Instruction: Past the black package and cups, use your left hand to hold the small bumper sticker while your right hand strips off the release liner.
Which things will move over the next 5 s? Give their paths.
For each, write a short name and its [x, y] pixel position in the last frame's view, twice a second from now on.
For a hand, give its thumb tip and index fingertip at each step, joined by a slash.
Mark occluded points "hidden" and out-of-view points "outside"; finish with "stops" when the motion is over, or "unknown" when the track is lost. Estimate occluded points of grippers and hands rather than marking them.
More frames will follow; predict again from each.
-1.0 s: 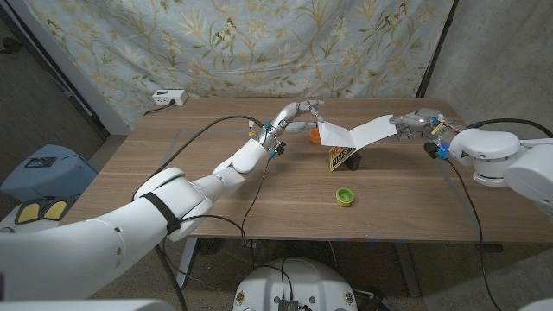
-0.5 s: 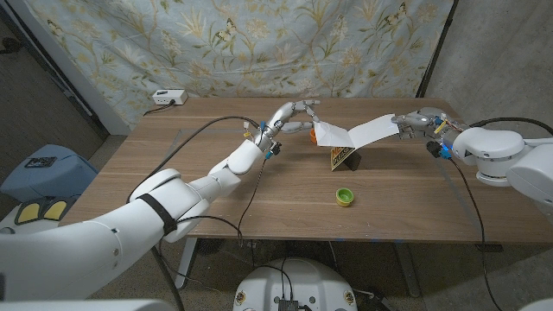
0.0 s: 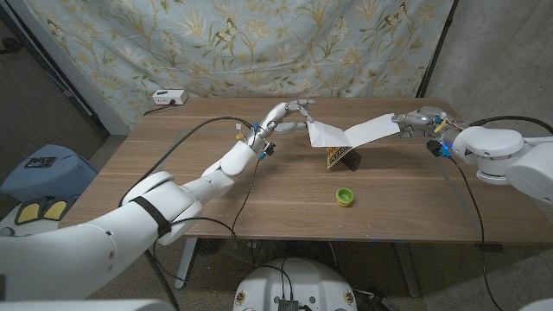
yellow bumper sticker: [334, 143] [329, 143] [327, 143] [324, 142] [321, 143] [318, 143] [313, 142] [308, 141] [302, 141] [297, 141] [292, 141]
left robot hand: [308, 125]/[312, 121] [304, 125]/[308, 122] [300, 125]/[304, 122] [296, 126]/[300, 122] [293, 127]/[297, 124] [289, 128]/[294, 124] [284, 128]/[288, 124] [278, 126]/[283, 122] [273, 125]/[278, 121] [268, 126]/[273, 121] [263, 126]/[268, 121]

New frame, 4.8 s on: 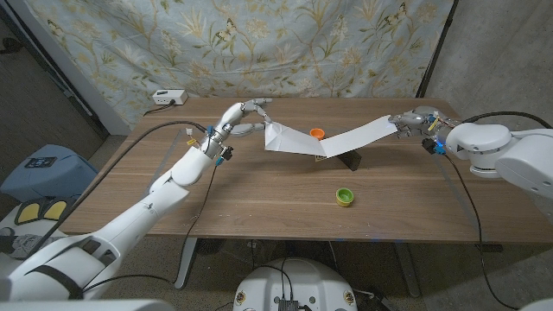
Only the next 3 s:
yellow bumper sticker: [294, 141] [289, 141] [283, 141] [276, 140] [263, 144] [257, 145] [257, 144]
left robot hand: [265, 126]/[270, 122] [260, 126]/[264, 121] [256, 125]/[260, 121] [250, 124]/[255, 121] [247, 124]/[252, 120] stops
right robot hand: [388, 119]/[392, 122] [385, 119]/[390, 122] [383, 119]/[387, 122] [379, 119]/[384, 122] stops

